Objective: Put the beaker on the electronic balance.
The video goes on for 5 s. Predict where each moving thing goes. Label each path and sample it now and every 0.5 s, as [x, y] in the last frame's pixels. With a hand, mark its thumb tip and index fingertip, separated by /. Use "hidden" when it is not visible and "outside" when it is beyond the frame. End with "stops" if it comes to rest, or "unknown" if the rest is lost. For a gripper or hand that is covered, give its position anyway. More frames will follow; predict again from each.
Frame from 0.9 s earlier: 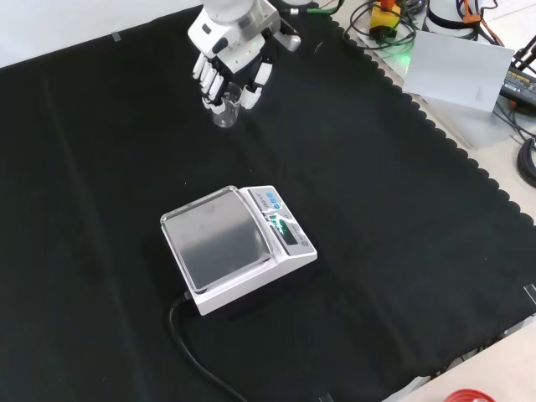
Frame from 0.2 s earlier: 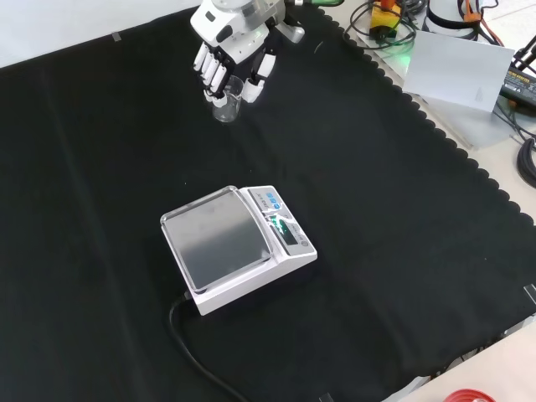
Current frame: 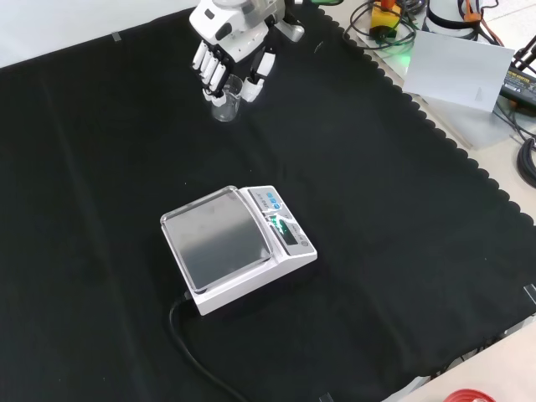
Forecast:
clear glass beaker: [227, 98] [218, 99] [215, 116] [218, 143] [221, 170] [228, 193] [233, 204] [229, 207] [224, 211] stops
white five-fingered robot hand: [247, 98]/[220, 102] [240, 98]/[212, 102] [237, 112]/[209, 119] [240, 139]/[214, 149] [244, 166]/[218, 179] [250, 188]/[223, 203] [252, 196]/[226, 212] [245, 199]/[221, 216] [239, 206]/[215, 222] [239, 207]/[216, 223] [238, 207]/[209, 232]

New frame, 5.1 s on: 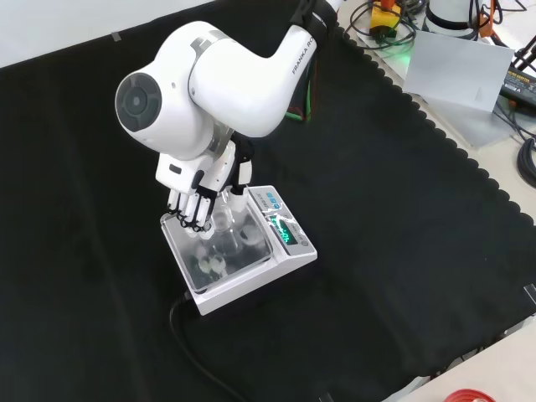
clear glass beaker: [223, 210] [224, 208] [230, 203] [232, 204] stops
white five-fingered robot hand: [237, 207]/[207, 234] [251, 203]/[200, 237] [250, 199]/[195, 230] [249, 199]/[193, 230] [249, 198]/[194, 230] [252, 198]/[198, 229] [261, 198]/[199, 231] [264, 196]/[197, 229] [262, 192]/[195, 224] [261, 186]/[194, 216] [263, 169]/[196, 197]

